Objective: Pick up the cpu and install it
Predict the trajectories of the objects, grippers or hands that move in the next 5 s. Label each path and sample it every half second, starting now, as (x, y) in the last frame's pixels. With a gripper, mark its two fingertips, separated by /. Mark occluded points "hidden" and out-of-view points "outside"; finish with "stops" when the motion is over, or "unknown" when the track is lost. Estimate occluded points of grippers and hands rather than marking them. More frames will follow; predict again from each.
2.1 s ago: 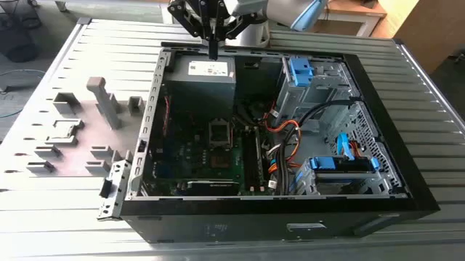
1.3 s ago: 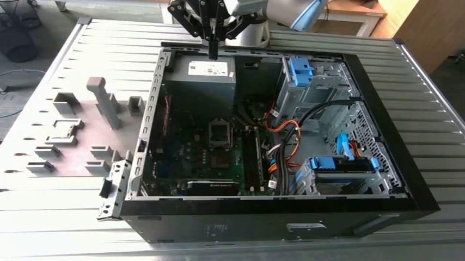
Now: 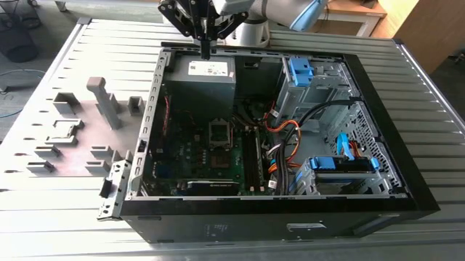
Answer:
gripper: (206, 58)/(206, 58) (199, 58)/(198, 58) (190, 58)/(190, 58) (182, 58)/(181, 58) (173, 58)/(173, 58) (164, 57)/(164, 57) (155, 56)/(155, 56) (146, 55)/(146, 55) (135, 55)/(135, 55) (125, 55)/(125, 55) (115, 55)/(115, 55)

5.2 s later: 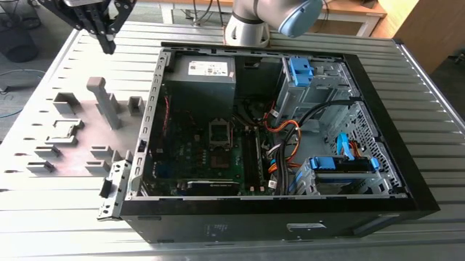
gripper: (111, 55)/(111, 55) (100, 56)/(100, 56) (91, 57)/(90, 57) (83, 59)/(82, 59) (75, 62)/(75, 62) (70, 64)/(69, 64) (65, 66)/(64, 66) (61, 68)/(60, 68) (58, 71)/(57, 71) (56, 73)/(55, 73) (55, 76)/(55, 76)

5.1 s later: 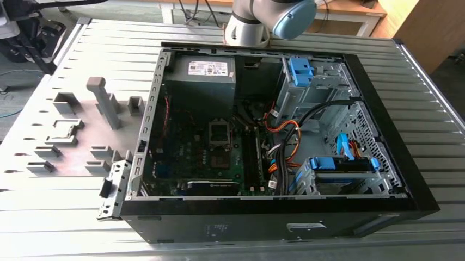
gripper: (55, 76)/(54, 76) (53, 79)/(53, 79) (51, 81)/(51, 81) (50, 84)/(49, 84) (49, 86)/(49, 86) (49, 86)/(49, 86) (49, 87)/(49, 87) (49, 89)/(49, 89) (48, 91)/(47, 91) (46, 94)/(46, 94) (45, 98)/(45, 98)

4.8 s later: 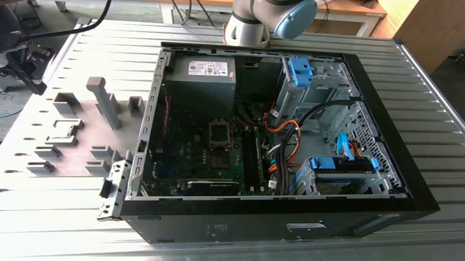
gripper: (45, 96)/(45, 96) (45, 98)/(45, 98) (45, 98)/(45, 98) (45, 98)/(45, 98) (47, 98)/(43, 98) (53, 98)/(37, 98) (57, 98)/(31, 97) (59, 98)/(29, 96) (60, 100)/(30, 99) (62, 102)/(32, 101) (64, 105)/(35, 104)

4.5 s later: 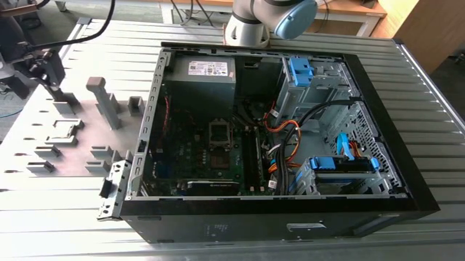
gripper: (62, 102)/(32, 101) (64, 105)/(35, 104) (66, 108)/(37, 108) (68, 111)/(39, 111) (69, 114)/(41, 114) (71, 117)/(43, 117) (72, 119)/(44, 119) (74, 122)/(46, 122) (75, 124)/(48, 125) (77, 127)/(50, 127) (78, 129)/(51, 130)

